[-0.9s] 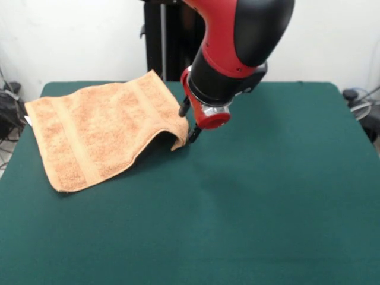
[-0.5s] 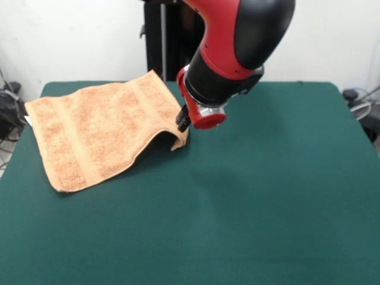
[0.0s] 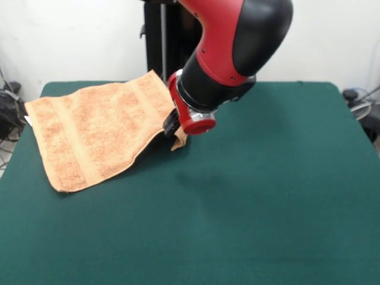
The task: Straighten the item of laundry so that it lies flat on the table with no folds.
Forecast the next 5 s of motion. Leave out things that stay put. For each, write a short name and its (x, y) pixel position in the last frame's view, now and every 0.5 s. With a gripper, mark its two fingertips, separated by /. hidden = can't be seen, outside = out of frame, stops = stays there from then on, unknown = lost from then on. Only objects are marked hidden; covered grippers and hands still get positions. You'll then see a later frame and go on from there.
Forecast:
gripper: (165, 131)/(165, 131) (158, 142)/(158, 142) (153, 152)/(153, 152) (154, 153)/(154, 153) (157, 155)/(157, 155) (166, 161)/(166, 161) (173, 160)/(173, 160) (176, 156)/(176, 156) (176, 154)/(176, 154) (168, 150)/(168, 150) (169, 149)/(169, 149)

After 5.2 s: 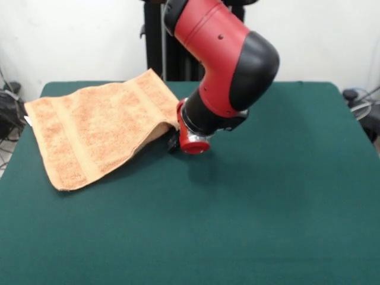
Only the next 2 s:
orange towel: (104, 128) (105, 126) (107, 123) (113, 129) (113, 129)
gripper: (168, 148)/(168, 148) (173, 130)/(173, 130) (188, 106)/(188, 106) (206, 101)/(206, 101) (222, 90)/(222, 90)

